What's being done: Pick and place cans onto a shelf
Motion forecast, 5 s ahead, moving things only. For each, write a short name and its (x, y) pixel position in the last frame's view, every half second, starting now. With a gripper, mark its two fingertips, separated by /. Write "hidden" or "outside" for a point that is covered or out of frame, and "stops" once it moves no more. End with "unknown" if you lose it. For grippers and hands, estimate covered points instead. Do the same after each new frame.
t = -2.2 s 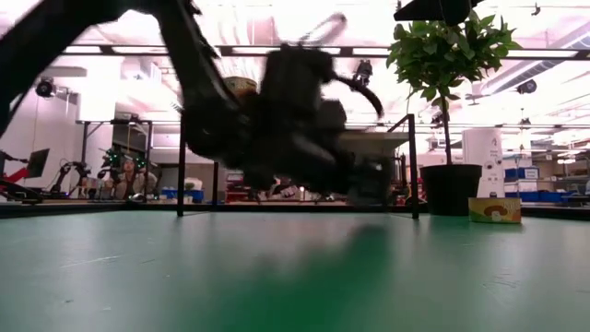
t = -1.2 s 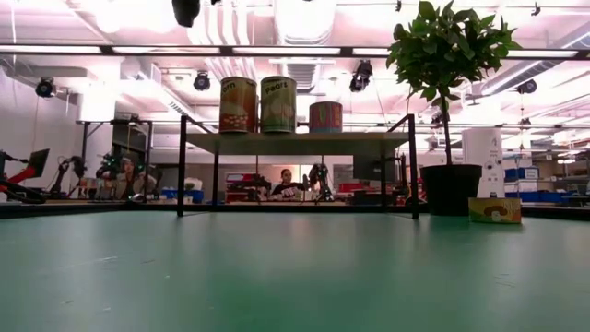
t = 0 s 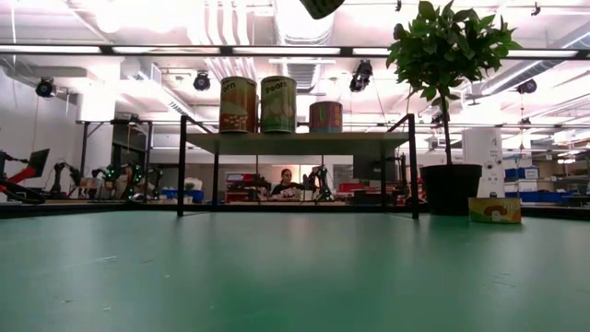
yellow patterned can: (322, 2) (322, 1) (330, 15) (352, 50) (374, 85) (375, 102) (372, 115) stops
robot's right gripper: outside outside outside (349, 34)/(353, 37) (360, 83)/(376, 87) (359, 104)/(380, 107) (355, 108)/(381, 110) (355, 95)/(382, 98) (353, 65)/(368, 68) (369, 33)/(369, 33) (359, 41)/(359, 41)

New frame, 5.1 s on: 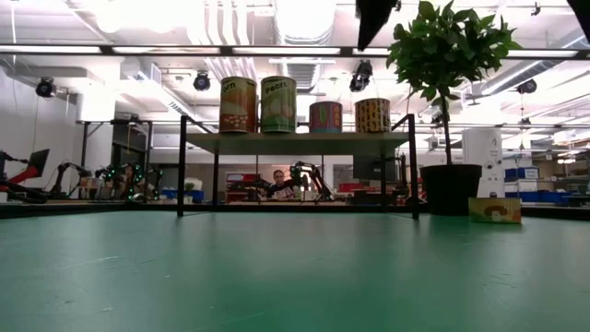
robot's right gripper: (359, 52)/(359, 52) (363, 95)/(363, 95) (361, 113)/(361, 113) (364, 114)/(364, 114) (369, 102)/(369, 102) (371, 102)/(371, 102) (359, 104)/(359, 104) (366, 108)/(366, 108) (361, 110)/(361, 110) (359, 105)/(359, 105) (362, 68)/(362, 68)

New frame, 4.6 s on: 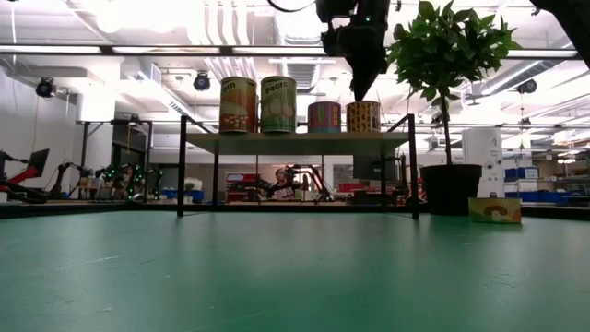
robot's right gripper: (357, 102)/(357, 102) (362, 56)/(362, 56) (458, 93)/(458, 93) (522, 165)/(523, 166) (495, 175)/(510, 174) (493, 178)/(510, 173) (372, 62)/(379, 68) (381, 105)/(381, 105) (379, 108)/(379, 108) (364, 110)/(364, 110) (367, 113)/(367, 113)

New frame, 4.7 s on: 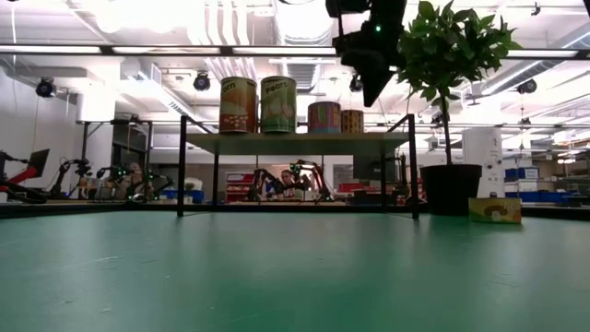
yellow patterned can: (351, 122) hidden hidden hidden (316, 123) stops
robot's right gripper: (367, 107)/(367, 107) (365, 118)/(365, 118) (346, 116)/(346, 116) (345, 117)/(345, 117) (336, 121)/(336, 121) (334, 108)/(334, 108) (365, 73)/(365, 73) (502, 146)/(502, 146) (488, 180)/(501, 180) (484, 199)/(507, 194) (483, 211)/(502, 207)

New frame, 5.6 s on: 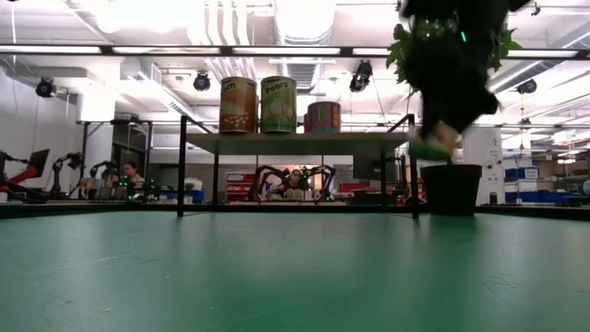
short yellow-green can: (434, 142) (387, 97) (373, 104) (368, 117) (362, 122) (359, 124) (359, 124) (361, 124) stops
robot's right gripper: (428, 143)/(445, 154) (376, 85)/(387, 88) (372, 107)/(377, 105) (368, 118)/(373, 115) (362, 124)/(367, 121) (362, 106)/(367, 105) (358, 121)/(358, 121) (367, 125)/(367, 125) (366, 120)/(367, 120) (360, 69)/(360, 69) (418, 44)/(418, 44)

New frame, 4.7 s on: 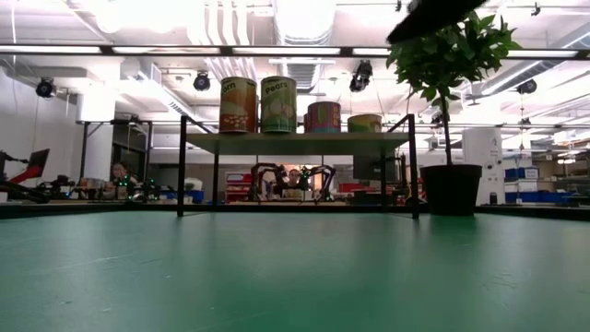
robot's left gripper: outside outside (122, 1)/(122, 1) (115, 36)/(115, 36) (131, 61)/(131, 61) stops
robot's right gripper: (384, 43)/(384, 43) (433, 48)/(433, 48) (457, 58)/(457, 58) (465, 93)/(465, 93) (452, 111)/(452, 111) stops

